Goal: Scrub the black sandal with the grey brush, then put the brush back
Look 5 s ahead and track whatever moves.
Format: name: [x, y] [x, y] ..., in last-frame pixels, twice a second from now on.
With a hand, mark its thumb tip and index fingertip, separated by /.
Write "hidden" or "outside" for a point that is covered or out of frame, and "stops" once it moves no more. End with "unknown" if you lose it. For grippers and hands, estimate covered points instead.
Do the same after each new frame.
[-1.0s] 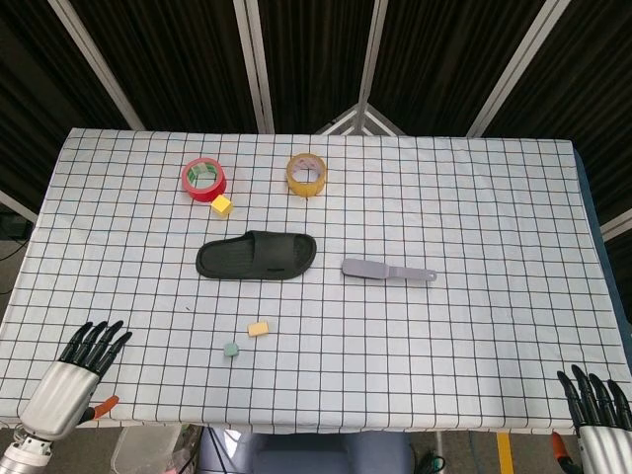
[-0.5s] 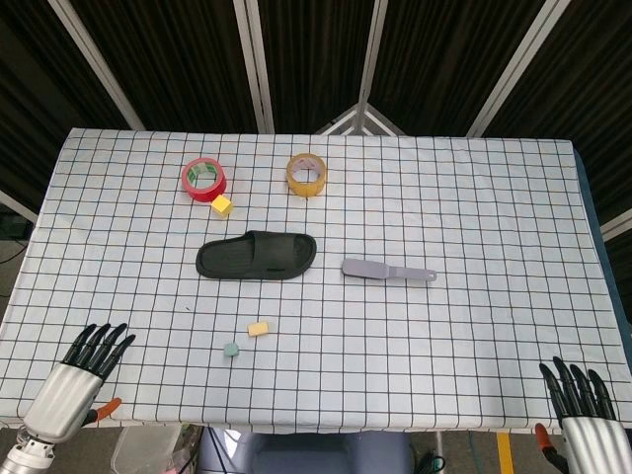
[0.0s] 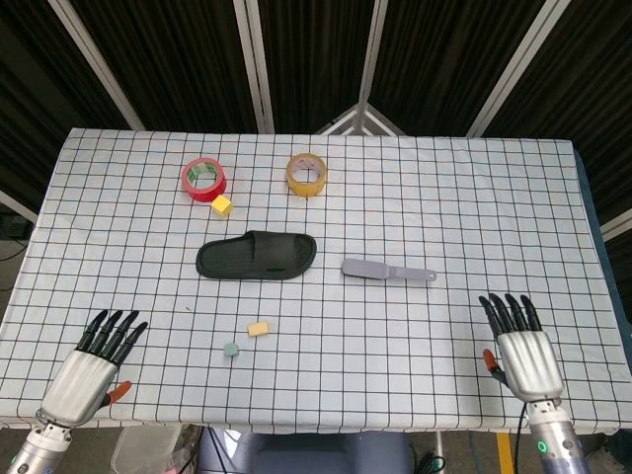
grey brush: [386, 271] [386, 271] [386, 271] [386, 271] [386, 271] [386, 270] [387, 270] [385, 270] [375, 267] [344, 257] [306, 251]
left robot hand: [130, 383]/[147, 323] [123, 369]/[138, 309] [112, 357]/[122, 296] [108, 352]/[116, 289] [106, 352]/[113, 289] [106, 352]/[112, 289] [106, 352]/[112, 289] [107, 354]/[115, 291] [127, 336]/[140, 285] [169, 303]/[188, 257] [199, 286]/[214, 240]
right robot hand: [486, 350]/[481, 297] [419, 315]/[408, 276] [389, 290]/[378, 253] [371, 283]/[360, 248] [368, 283]/[357, 249] [367, 282]/[358, 250] [369, 280]/[360, 251] [368, 279]/[360, 251] [358, 275]/[348, 249] [326, 270]/[313, 243] [289, 263]/[276, 235]

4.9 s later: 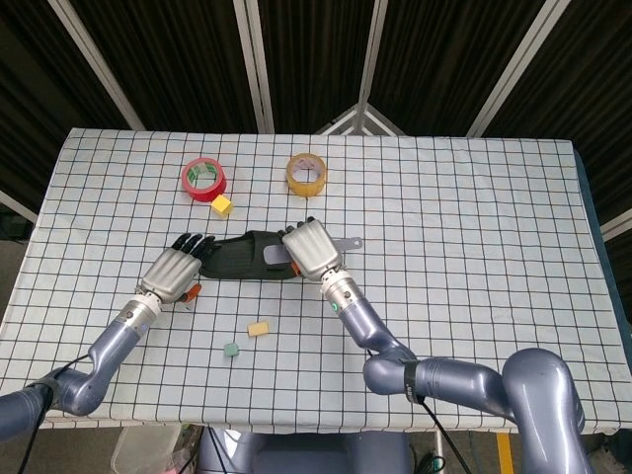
grey brush: [310, 250] [290, 253] [281, 254] [287, 250] [307, 244] [288, 256] [278, 263] [306, 251] [337, 249] [404, 269] [435, 286]
left robot hand: [199, 285]/[215, 239] [197, 290]/[208, 245] [194, 289]/[207, 245] [195, 286]/[208, 243] [196, 285]/[208, 243] [197, 286]/[209, 244] [197, 287]/[208, 244] [200, 294]/[212, 248] [196, 313]/[208, 258] [162, 336]/[167, 272] [146, 349]/[147, 281]
right robot hand: [293, 263]/[279, 234] [273, 266]/[260, 237] [264, 266]/[251, 237] [270, 262]/[258, 233] [290, 255]/[279, 225] [273, 268]/[262, 238] [263, 276]/[250, 246] [289, 263]/[277, 234] [319, 261]/[308, 230] [384, 276]/[379, 246] [415, 292]/[410, 262]

